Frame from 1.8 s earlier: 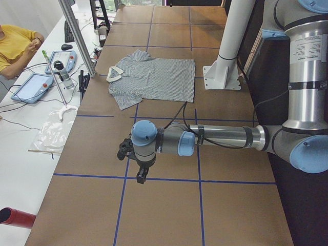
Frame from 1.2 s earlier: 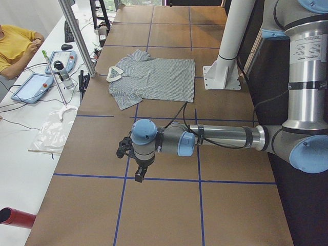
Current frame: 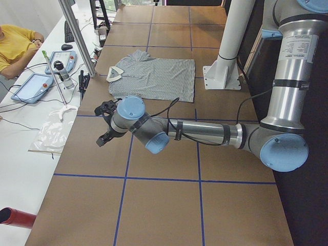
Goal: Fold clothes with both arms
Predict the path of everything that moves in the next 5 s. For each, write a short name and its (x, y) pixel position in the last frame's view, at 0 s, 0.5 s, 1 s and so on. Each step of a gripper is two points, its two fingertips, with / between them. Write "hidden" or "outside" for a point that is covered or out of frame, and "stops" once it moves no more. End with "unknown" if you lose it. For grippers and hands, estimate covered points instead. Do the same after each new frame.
robot's left gripper: (103, 144)/(119, 134) (101, 137)/(116, 127) (102, 137)/(117, 126) (103, 137)/(117, 127) (104, 138)/(118, 128) (104, 138)/(119, 128) (104, 139)/(119, 129) stops
robot's right gripper: (156, 6)/(155, 2) (148, 12)/(148, 9) (139, 32)/(141, 28) (136, 46)/(139, 43) (137, 49)/(139, 46) (137, 50)/(139, 47) (138, 50)/(139, 47) (138, 51)/(139, 48) (139, 51)/(140, 49) (138, 51)/(138, 50) (136, 50)/(137, 50)

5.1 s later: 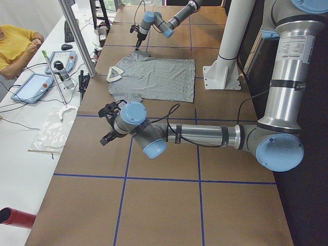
robot's left gripper: (106, 142)/(120, 131) (106, 142)/(120, 131) (106, 142)/(120, 131) (105, 141)/(120, 131) (105, 140)/(120, 129) (105, 138)/(120, 128) (106, 125)/(119, 114) (110, 103)/(119, 93) (116, 100)/(119, 90) (118, 107)/(120, 100) (119, 110)/(121, 104)
robot's right gripper: (136, 51)/(136, 51) (134, 58)/(134, 58) (133, 63)/(133, 63) (131, 63)/(132, 63) (127, 63)/(132, 59) (125, 52)/(131, 46) (132, 37)/(134, 31) (142, 27)/(142, 22) (145, 22)/(146, 18) stops

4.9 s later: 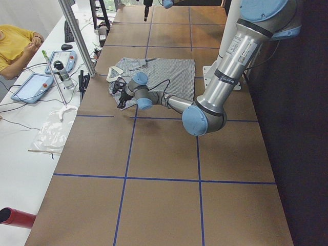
robot's left gripper: (119, 110)/(121, 104) (120, 111)/(121, 105) (121, 111)/(122, 106) (122, 107)/(122, 107) (122, 99)/(122, 98) (127, 82)/(127, 82) (131, 80)/(131, 79) (135, 77)/(137, 72) (145, 80)/(149, 71) (159, 82)/(162, 72) (177, 94)/(177, 85)
robot's right gripper: (145, 22)/(146, 18) (145, 22)/(146, 18) (145, 22)/(146, 18) (145, 22)/(146, 18) (145, 22)/(145, 18) (145, 22)/(145, 18) (145, 22)/(145, 18) (145, 23)/(146, 19) (155, 35)/(156, 32) (177, 48)/(180, 44) (183, 51)/(186, 47)

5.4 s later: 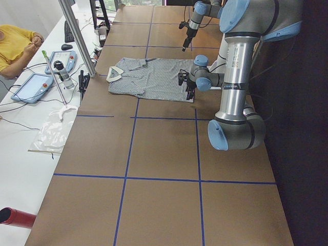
robot's left gripper: (186, 99)/(186, 91) (191, 100)/(191, 93) (192, 100)/(191, 94) (191, 102)/(191, 96) (191, 102)/(191, 97) (191, 103)/(191, 98) (191, 101)/(191, 99) (190, 96)/(190, 96) stops
robot's right gripper: (183, 51)/(186, 48) (183, 51)/(186, 48) (183, 51)/(186, 48) (183, 51)/(186, 48) (183, 51)/(186, 48) (183, 51)/(186, 48) (183, 51)/(186, 48) (184, 53)/(187, 49) (187, 58)/(189, 56) (190, 60)/(192, 58) (191, 61)/(193, 59)

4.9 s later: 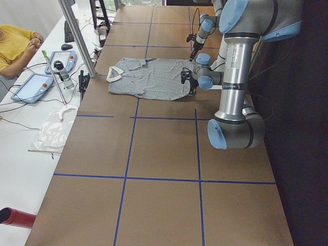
striped polo shirt: (152, 78) (152, 78) (152, 78) (154, 76) (157, 73) (154, 74) (152, 76) (149, 76) (147, 76) stops
robot's left gripper: (190, 94)/(190, 94) (190, 94)/(190, 94) (190, 94)/(190, 94) (190, 90)/(190, 90) (196, 72)/(196, 72) (188, 66)/(188, 66) (163, 68)/(163, 68) (145, 72)/(145, 72) (131, 81)/(131, 81) (127, 87)/(127, 87) (127, 90)/(129, 87)
robot's right gripper: (191, 61)/(192, 59) (191, 62)/(193, 60) (192, 61)/(192, 61) (191, 57)/(191, 57) (197, 38)/(197, 38) (194, 32)/(194, 32) (174, 32)/(174, 32) (154, 37)/(154, 37) (142, 46)/(142, 46) (139, 52)/(139, 51) (140, 54)/(141, 53)

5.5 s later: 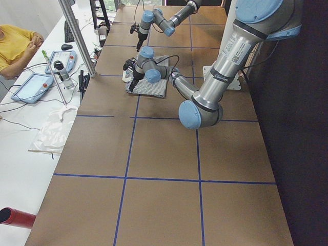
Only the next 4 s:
striped polo shirt: (146, 76) (146, 76) (146, 76) (146, 76) (145, 78) (143, 81) (142, 83) (138, 86) (133, 88)
robot's left gripper: (131, 91)/(136, 83) (144, 95)/(148, 86) (160, 96)/(161, 91) (164, 98)/(164, 93) (164, 95)/(164, 95) (156, 98)/(156, 98) (134, 106)/(134, 106) (112, 104)/(112, 104) (105, 105)/(105, 105)
robot's right gripper: (138, 52)/(141, 46) (141, 46)/(143, 40) stops

